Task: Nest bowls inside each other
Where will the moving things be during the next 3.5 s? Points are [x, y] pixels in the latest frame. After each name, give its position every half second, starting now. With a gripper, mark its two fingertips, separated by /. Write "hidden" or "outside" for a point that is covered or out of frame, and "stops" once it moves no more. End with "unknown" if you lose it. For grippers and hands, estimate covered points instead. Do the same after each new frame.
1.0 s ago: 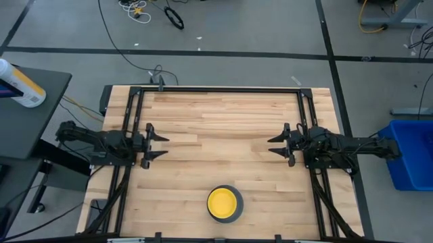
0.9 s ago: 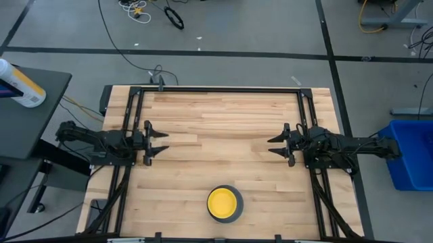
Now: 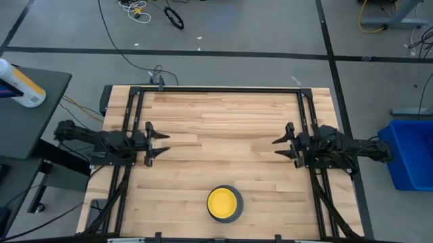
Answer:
robot's left gripper: [170, 137]/[170, 147] [170, 138]/[171, 148] [170, 137]/[171, 148] [171, 147]/[169, 158] stops
robot's right gripper: [274, 153]/[272, 144] [271, 143]/[271, 134] stops

